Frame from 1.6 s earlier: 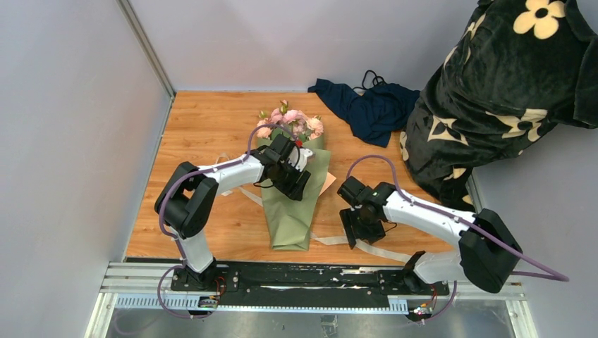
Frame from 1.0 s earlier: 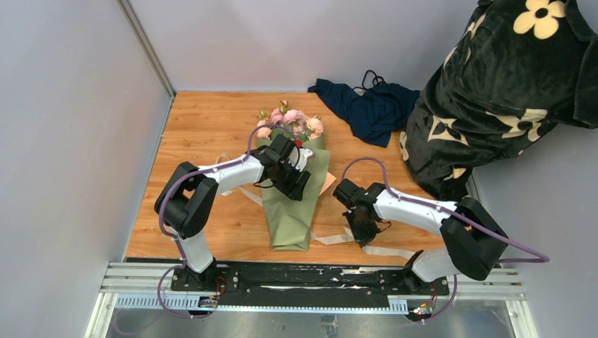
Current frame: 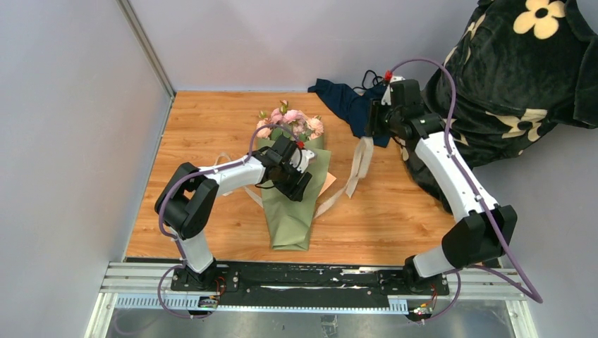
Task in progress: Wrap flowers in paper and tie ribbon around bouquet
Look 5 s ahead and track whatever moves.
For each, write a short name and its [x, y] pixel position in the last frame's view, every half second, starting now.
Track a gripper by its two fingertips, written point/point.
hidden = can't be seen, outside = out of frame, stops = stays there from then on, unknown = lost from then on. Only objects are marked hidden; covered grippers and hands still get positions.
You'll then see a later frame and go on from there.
pink bouquet in green paper: [292, 174] [291, 174] [291, 174] [291, 174] [291, 174] [291, 174] [291, 174] [289, 177] [285, 185] stops
cream ribbon: [325, 202] [321, 201] [318, 200] [314, 200] [305, 199] [290, 199] [276, 198] [257, 195] [249, 184] [279, 192] [286, 194]
robot's left gripper: [291, 190]/[301, 199] [291, 191]/[302, 199] [291, 190]/[302, 200] [290, 189]/[302, 200] [213, 133]/[236, 136] [192, 178]/[213, 179] [200, 181]/[200, 181] [182, 116]/[182, 116] [221, 91]/[221, 91] [290, 159]/[290, 159] [299, 181]/[299, 181]
robot's right gripper: [366, 128]/[379, 128] [326, 188]/[340, 186] [306, 193]/[318, 196] [304, 193]/[304, 193] [305, 194]/[305, 194] [305, 194]/[305, 194] [305, 194]/[305, 194] [304, 195]/[304, 195] [301, 200]/[301, 200] [301, 204]/[301, 204] [302, 202]/[307, 202]

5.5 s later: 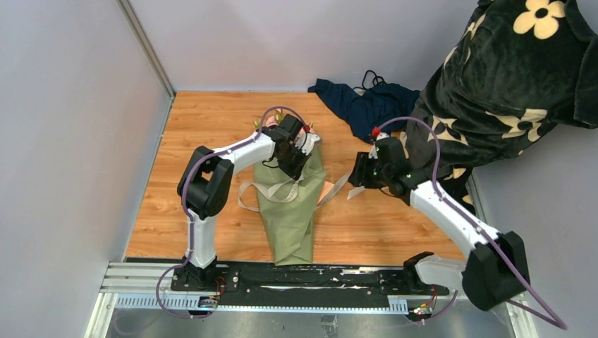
cream ribbon: [292, 193] [292, 193] [292, 193] [287, 195] [282, 199] [278, 204] [278, 204] [282, 200] [287, 200] [293, 204] [299, 207]
robot's left gripper: [299, 179]/[299, 179] [300, 179]/[300, 179] [299, 179]/[299, 179] [300, 177]/[300, 177] [300, 177]/[300, 177] [300, 176]/[300, 176] [299, 175]/[299, 175] [298, 168]/[298, 168] [307, 160]/[307, 160] [317, 208]/[312, 229] [284, 179]/[282, 204]
robot's right gripper: [348, 180]/[359, 180] [360, 197]/[363, 181] [362, 192]/[362, 192] [333, 187]/[333, 187] [252, 210]/[251, 200] [283, 218]/[285, 199] [298, 227]/[298, 224] [299, 202]/[299, 202] [294, 198]/[294, 198] stops

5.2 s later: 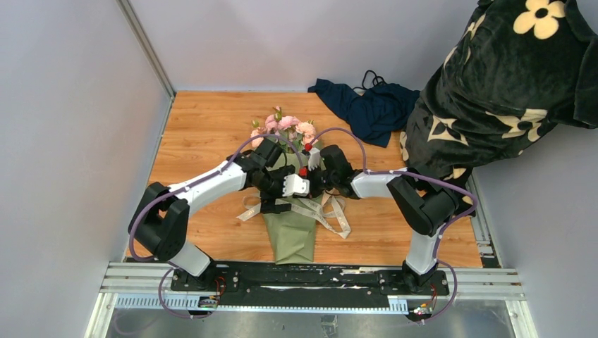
cream ribbon: [302, 209] [306, 205] [314, 199] [313, 196] [311, 192] [310, 192] [309, 193] [310, 194] [307, 196] [305, 198] [298, 196]
robot's left gripper: [283, 187]/[280, 213] [282, 187]/[282, 188] [286, 169]/[286, 169] [280, 157]/[280, 157] [285, 156]/[285, 156] [283, 152]/[283, 152] [283, 155]/[283, 155] [286, 154]/[286, 154] [286, 154]/[286, 154] [286, 155]/[286, 155] [287, 173]/[289, 190]
robot's right gripper: [294, 195]/[294, 195] [292, 194]/[292, 194] [298, 187]/[300, 186] [307, 198]/[308, 198] [319, 194]/[319, 194] [315, 202]/[317, 199] [315, 173]/[317, 172] [308, 187]/[309, 187] [297, 193]/[299, 191] [292, 205]/[295, 202] [303, 202]/[303, 202]

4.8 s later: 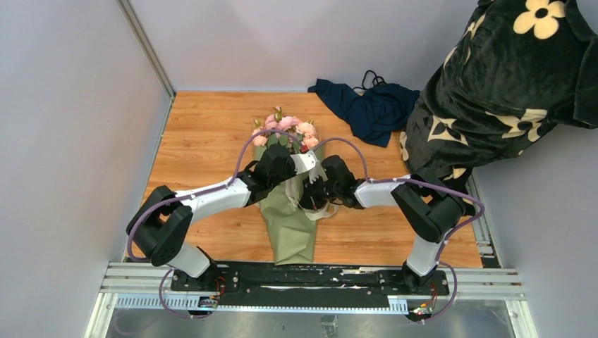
cream ribbon: [305, 200] [290, 191] [288, 190] [287, 189] [286, 189] [289, 186] [291, 186] [289, 189] [293, 192] [298, 185] [286, 181]
robot's left gripper: [284, 161]/[285, 163] [266, 174]/[267, 179] [242, 167]/[248, 186] [243, 165]/[245, 185] [241, 164]/[244, 181] [236, 174]/[236, 174] [216, 177]/[216, 177] [225, 159]/[234, 177] [286, 175]/[287, 200] [293, 177]/[293, 177] [297, 169]/[297, 169]
robot's right gripper: [299, 205]/[299, 205] [304, 201]/[304, 201] [305, 200]/[305, 200] [305, 200]/[305, 200] [305, 200]/[305, 200] [314, 188]/[314, 188] [347, 173]/[347, 173] [346, 175]/[346, 175] [338, 171]/[338, 171] [330, 168]/[330, 168] [301, 209]/[302, 208]

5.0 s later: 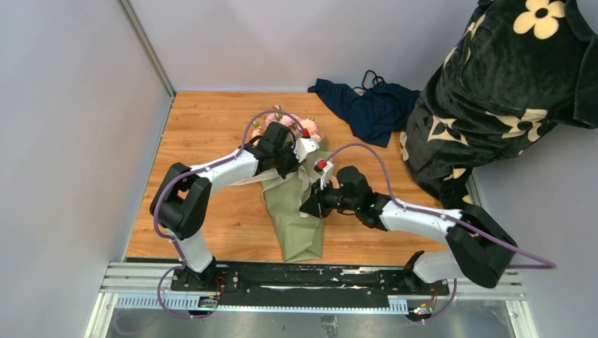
cream ribbon: [286, 181] [290, 182] [288, 181] [288, 182] [296, 193] [300, 200] [301, 200] [300, 201] [300, 201] [301, 198] [301, 194]
robot's left gripper: [297, 170]/[297, 170] [297, 168]/[297, 168] [296, 166]/[296, 166] [297, 165]/[297, 165] [295, 200]/[295, 200] [291, 203]/[291, 203] [288, 201]/[288, 201] [283, 209]/[283, 209] [272, 209]/[268, 229] [246, 172]/[248, 196] [231, 169]/[232, 183]
robot's right gripper: [300, 208]/[300, 207] [306, 196]/[314, 190] [315, 195]/[319, 190] [308, 203]/[310, 202] [322, 199]/[324, 196] [309, 180]/[312, 177] [292, 205]/[296, 197] [294, 201]/[295, 199] [300, 196]/[300, 196] [310, 179]/[310, 179] [338, 162]/[338, 162]

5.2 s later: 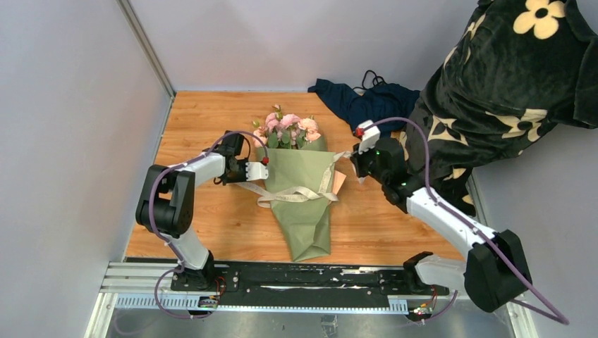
pink bouquet in green paper: [297, 180] [297, 180] [297, 180] [297, 180] [297, 180] [290, 172] [283, 166] stops
cream ribbon: [302, 192] [308, 186] [322, 186] [325, 186] [323, 185] [313, 181] [306, 181] [299, 183] [289, 184] [285, 184] [283, 184]
robot's left gripper: [231, 177]/[231, 178] [218, 168]/[218, 168] [245, 165]/[247, 189] [265, 176]/[263, 191] [251, 182]/[251, 182] [199, 176]/[199, 176] [167, 189]/[167, 189] [214, 160]/[222, 185] [246, 170]/[248, 193] [241, 176]/[241, 176] [215, 186]/[215, 186]
robot's right gripper: [350, 157]/[350, 157] [394, 155]/[394, 155] [391, 164]/[391, 164] [390, 163]/[390, 163] [398, 161]/[398, 161] [428, 163]/[428, 163] [441, 178]/[441, 178] [343, 179]/[360, 169] [304, 192]/[310, 176] [312, 185]/[312, 185] [339, 189]/[339, 189]

